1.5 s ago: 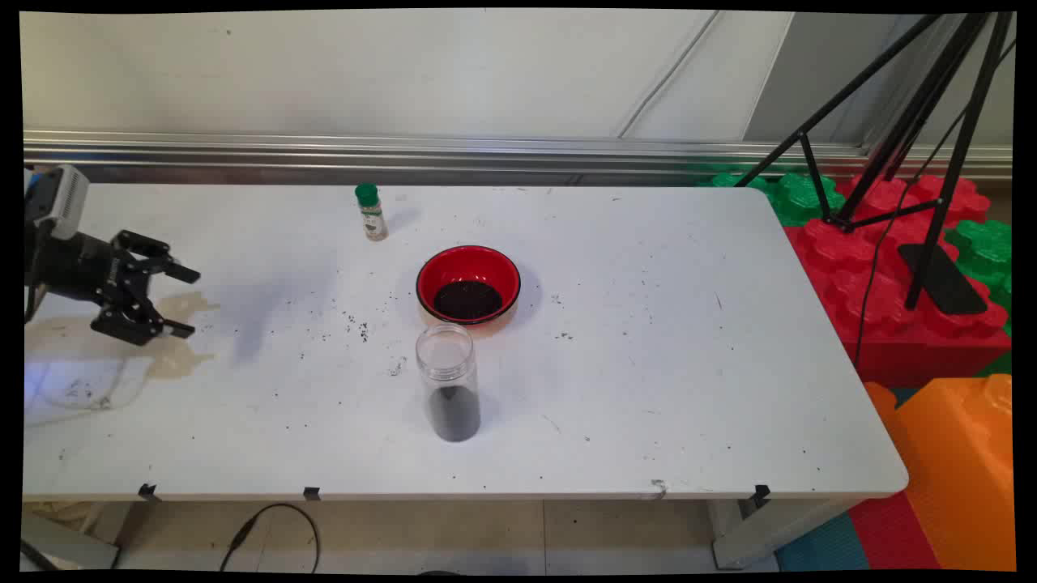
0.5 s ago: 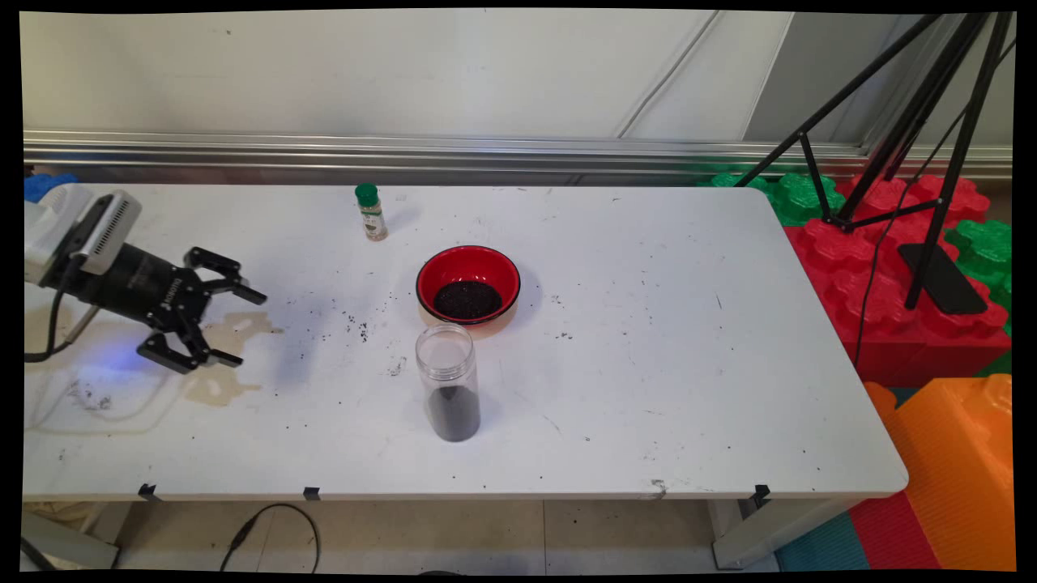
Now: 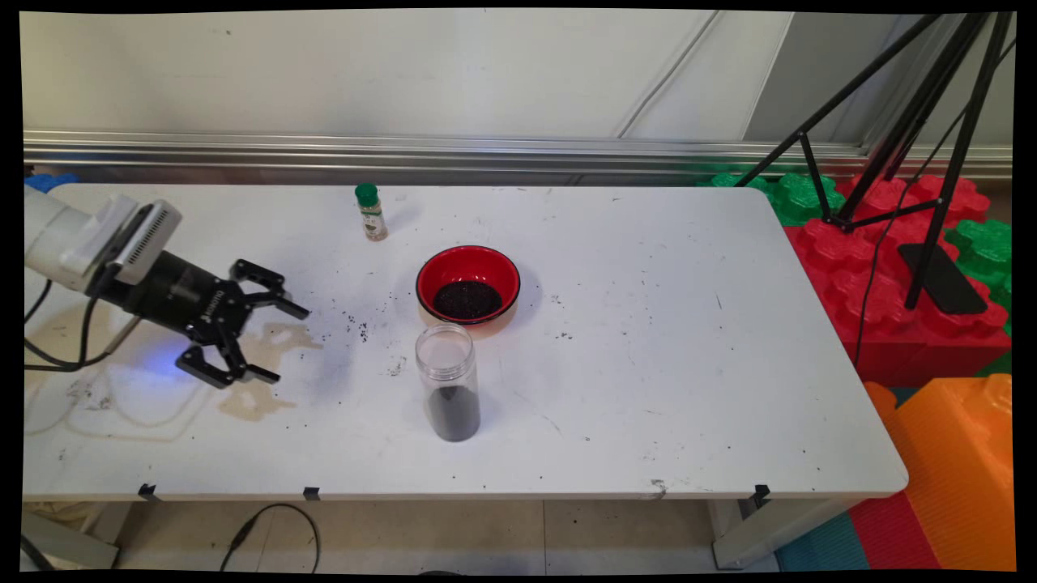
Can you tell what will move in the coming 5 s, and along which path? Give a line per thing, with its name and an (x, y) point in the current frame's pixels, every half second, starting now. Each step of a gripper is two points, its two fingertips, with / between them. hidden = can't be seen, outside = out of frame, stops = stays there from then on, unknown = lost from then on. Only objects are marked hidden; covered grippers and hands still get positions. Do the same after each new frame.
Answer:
black two-finger gripper: (308, 314)/(279, 379) (342, 324)/(313, 389) (377, 333)/(348, 399) (405, 341)/(380, 408) (428, 347)/(407, 416) (447, 354)/(424, 423) (459, 360)/(440, 428) (462, 362)/(452, 427) (462, 361)/(464, 419) (462, 356)/(467, 410) (462, 345)/(470, 396)

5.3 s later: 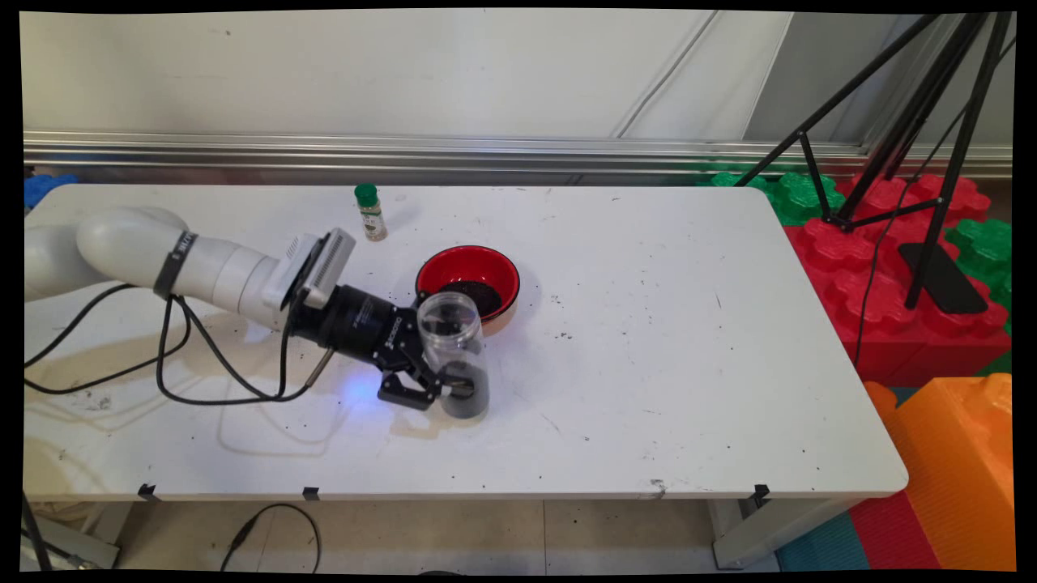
clear plastic jar: (455, 356) (461, 323) (467, 280) (473, 238) (473, 209) (472, 180) (471, 155) stops
black two-finger gripper: (463, 334)/(472, 384) (469, 303)/(479, 350) (476, 264)/(485, 309) (481, 225)/(491, 267) (481, 198)/(490, 238) (481, 171)/(490, 208) (481, 147)/(489, 182) (477, 140)/(483, 177) stops

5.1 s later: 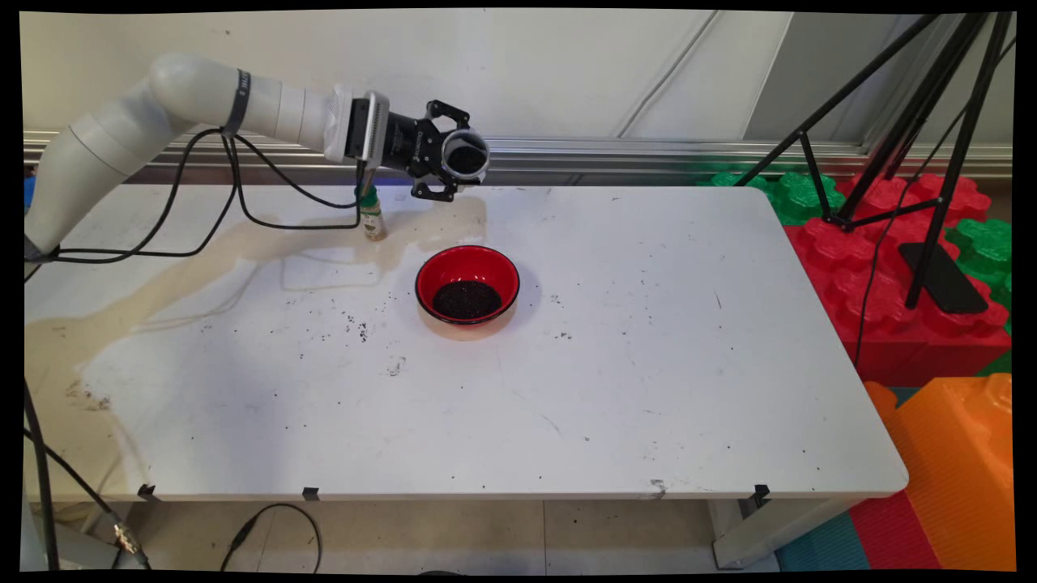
clear plastic jar: (465, 157) (468, 168) (471, 178) (474, 185) stops
black two-finger gripper: (483, 142)/(480, 180) (487, 152)/(482, 188) (492, 161)/(485, 196) (495, 167)/(488, 200) (499, 172)/(489, 201) (502, 175)/(491, 201) (502, 176)/(491, 199) (503, 176)/(492, 197) (504, 175)/(492, 194) stops

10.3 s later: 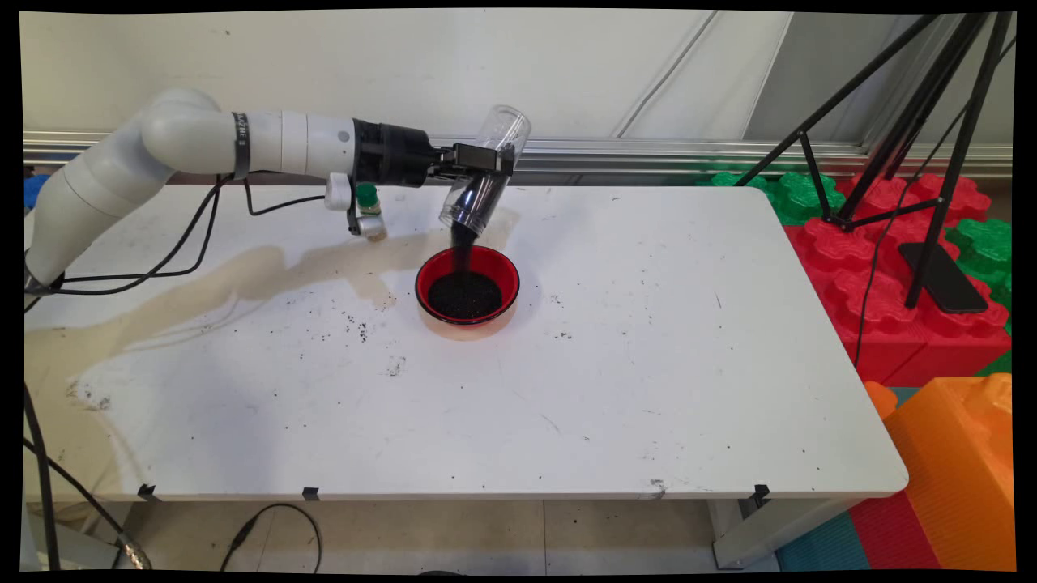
black two-finger gripper: (514, 165)/(502, 173) (515, 168)/(503, 174) (515, 171)/(504, 176) (515, 173)/(504, 177) (515, 172)/(504, 174) (514, 169)/(504, 169) (514, 166)/(504, 164) (514, 165)/(503, 160) stops

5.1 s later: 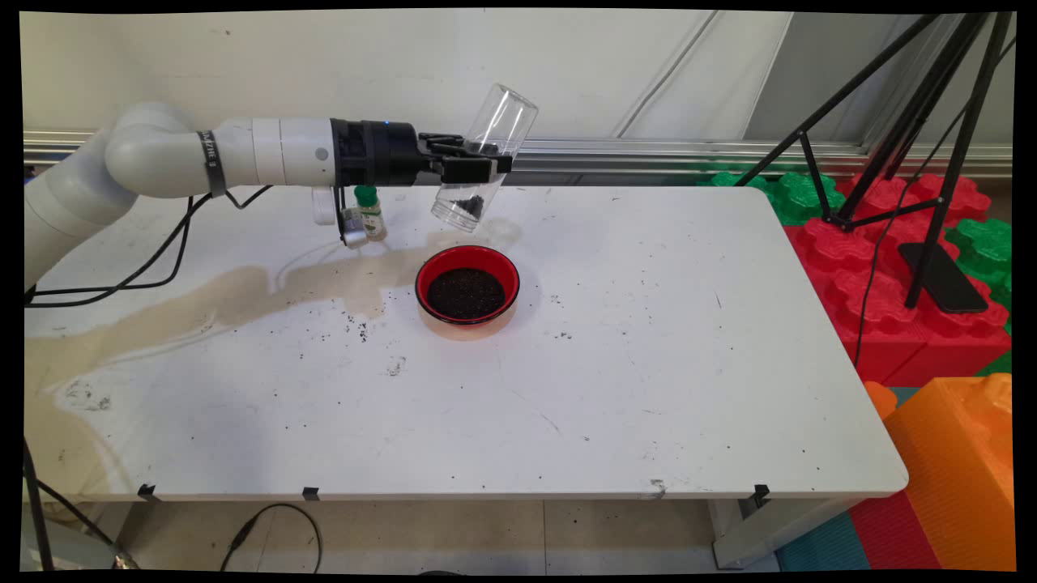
clear plastic jar: (484, 159) (483, 171) (479, 186) (473, 195) (466, 199) (460, 198) (455, 192) (450, 183) (444, 172) (433, 170) (426, 172)
black two-finger gripper: (512, 165)/(501, 152) (509, 176)/(499, 167) (506, 186)/(496, 183) (502, 190)/(490, 197) (495, 188)/(481, 206) (489, 182)/(475, 209) (485, 172)/(471, 209) (480, 162)/(469, 205) (475, 152)/(468, 199) (469, 155)/(462, 204) (463, 159)/(457, 209)

